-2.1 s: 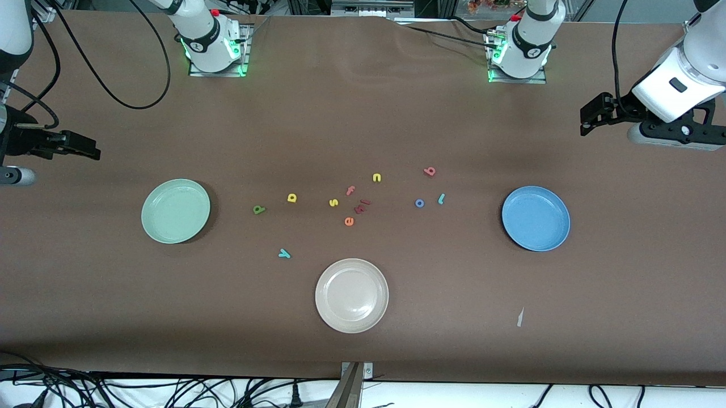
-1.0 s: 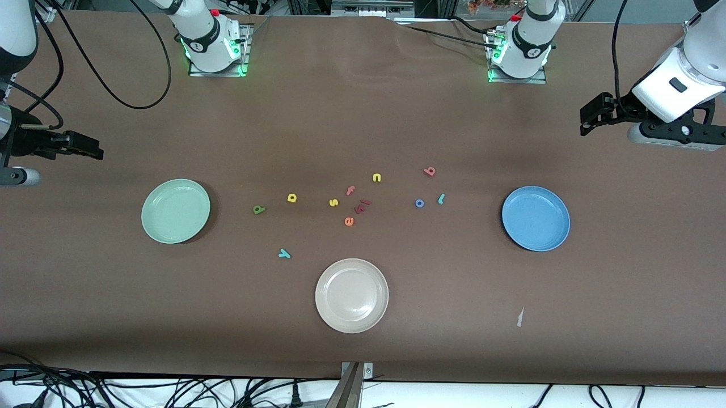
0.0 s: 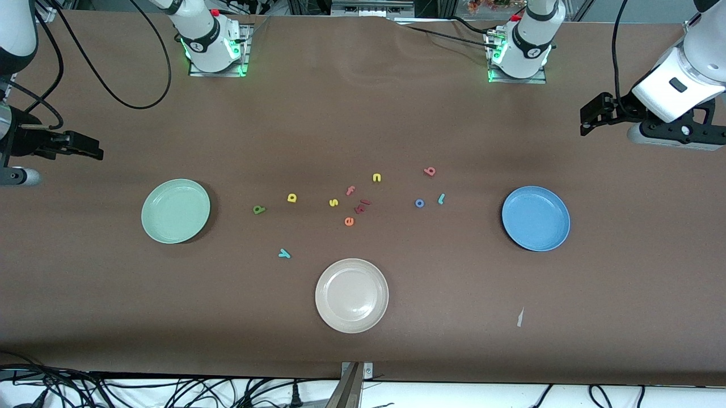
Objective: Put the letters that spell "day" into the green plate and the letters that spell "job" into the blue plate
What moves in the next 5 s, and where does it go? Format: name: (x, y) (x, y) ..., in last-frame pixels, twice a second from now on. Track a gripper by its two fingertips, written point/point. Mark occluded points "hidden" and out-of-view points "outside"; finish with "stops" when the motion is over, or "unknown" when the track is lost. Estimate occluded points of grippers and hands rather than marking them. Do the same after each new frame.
robot's left gripper: (583, 132)/(629, 137) (583, 132)/(629, 137) (583, 132)/(629, 137) (583, 132)/(629, 137) (583, 129)/(628, 134) (558, 142)/(600, 149) (507, 165)/(545, 173) (478, 201)/(512, 209) (445, 212)/(477, 216) (430, 199)/(459, 200) (439, 197)/(457, 199)
robot's right gripper: (57, 155)/(100, 156) (57, 155)/(100, 156) (58, 155)/(100, 156) (58, 155)/(100, 156) (59, 156)/(102, 157) (121, 170)/(160, 173) (196, 193)/(231, 201) (244, 186)/(274, 197) (266, 181)/(294, 189) (270, 191)/(298, 195) (273, 195)/(300, 198)

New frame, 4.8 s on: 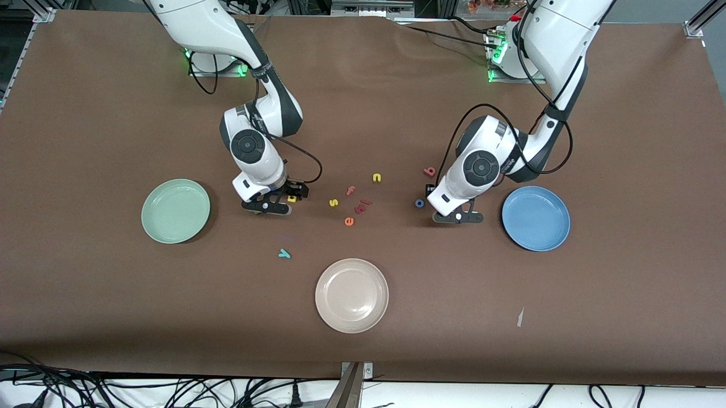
yellow letter a: (292, 198) (292, 198) (292, 198) (292, 198) hidden hidden hidden hidden hidden hidden (178, 199)
robot's left gripper: (433, 196)/(456, 196) (437, 196)/(454, 198) (433, 197)/(450, 200) (434, 196)/(449, 198) (439, 198)/(442, 198) (455, 202)/(459, 202) (516, 215)/(519, 217) (529, 216)/(534, 217) (518, 214)/(542, 224) (473, 206)/(504, 209) (424, 208)/(452, 200)
robot's right gripper: (271, 194)/(300, 197) (279, 196)/(304, 199) (286, 200)/(299, 202) (284, 202)/(292, 203) (227, 209)/(236, 209) (180, 205)/(189, 206) (171, 200)/(180, 202) (165, 197)/(192, 206) (214, 196)/(235, 215) (231, 198)/(247, 221) (245, 196)/(256, 223)

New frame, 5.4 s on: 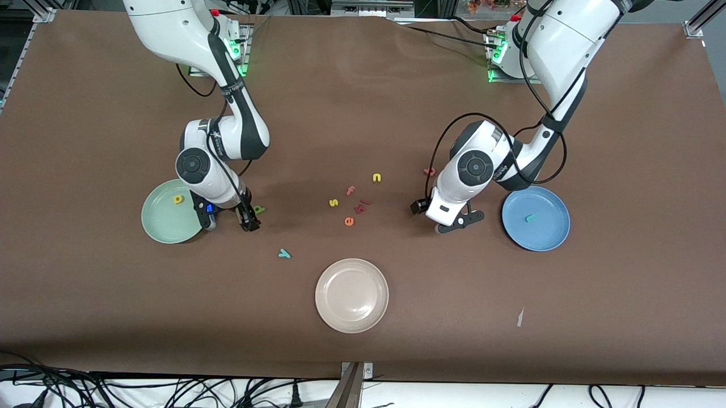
green letter d: (259, 210) hidden hidden hidden hidden hidden hidden (192, 218) stops
robot's left gripper: (419, 210)/(446, 200) (410, 204)/(437, 195) (412, 203)/(426, 197) (412, 205)/(425, 201) (417, 206)/(424, 204) (436, 213)/(444, 210) (503, 215)/(512, 214) (520, 211)/(529, 211) (517, 207)/(527, 207) (506, 210)/(536, 210) (466, 191)/(497, 181)
robot's right gripper: (248, 197)/(257, 223) (251, 197)/(260, 222) (252, 198)/(261, 221) (257, 206)/(260, 215) (258, 208)/(261, 215) (215, 204)/(222, 209) (182, 198)/(190, 200) (167, 201)/(194, 201) (203, 213)/(234, 208) (248, 234)/(278, 223) (265, 246)/(290, 228)

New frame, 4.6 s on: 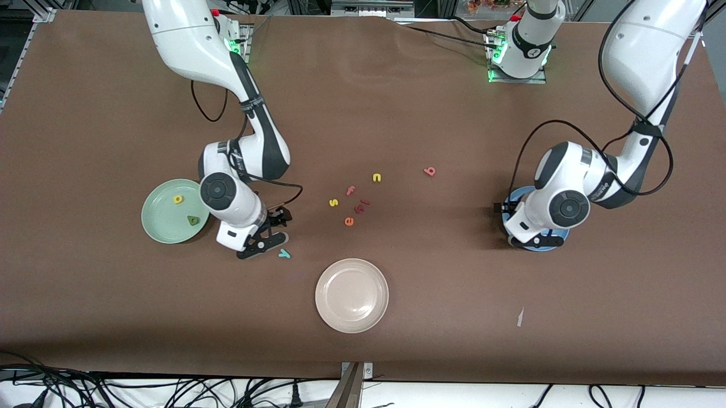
teal letter y: (284, 254) hidden hidden hidden hidden hidden hidden hidden hidden hidden (187, 204)
robot's left gripper: (501, 207)/(532, 206) (458, 187)/(487, 175) (423, 179)/(445, 161) (419, 176)/(439, 158) (418, 172)/(430, 162) (421, 175)/(431, 165) (424, 175)/(430, 170) (433, 181)/(439, 176) (463, 185)/(471, 179) (512, 197)/(522, 194) (536, 207)/(545, 206)
robot's right gripper: (254, 236)/(283, 224) (267, 249)/(292, 230) (271, 259)/(292, 236) (273, 266)/(291, 242) (279, 262)/(289, 246) (282, 255)/(286, 248) (250, 244)/(256, 237) (193, 223)/(199, 217) (170, 211)/(177, 207) (173, 204)/(184, 200) (160, 203)/(190, 196)

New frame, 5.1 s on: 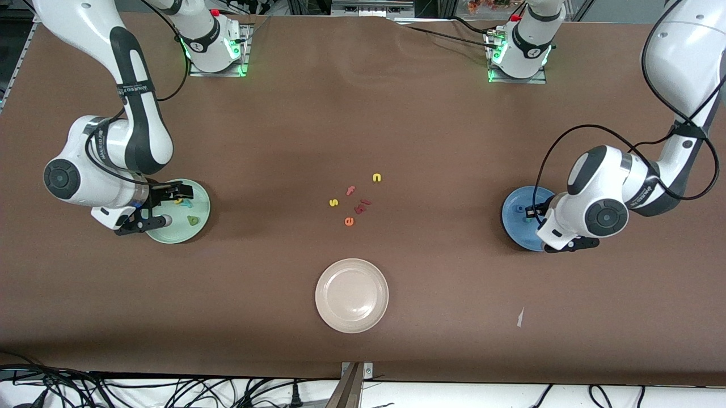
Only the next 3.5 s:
robot's left gripper: (536, 207)/(546, 205) (530, 207)/(539, 206) (534, 205)/(543, 204) (533, 210)/(558, 208) (541, 224)/(576, 223) (541, 204)/(583, 206) (577, 180)/(622, 176) (583, 163)/(627, 162)
robot's right gripper: (161, 202)/(190, 196) (158, 196)/(191, 195) (127, 175)/(164, 176) (74, 146)/(116, 149) (64, 140)/(106, 143) (72, 138)/(114, 141) (64, 147)/(107, 150) (61, 153)/(104, 156)

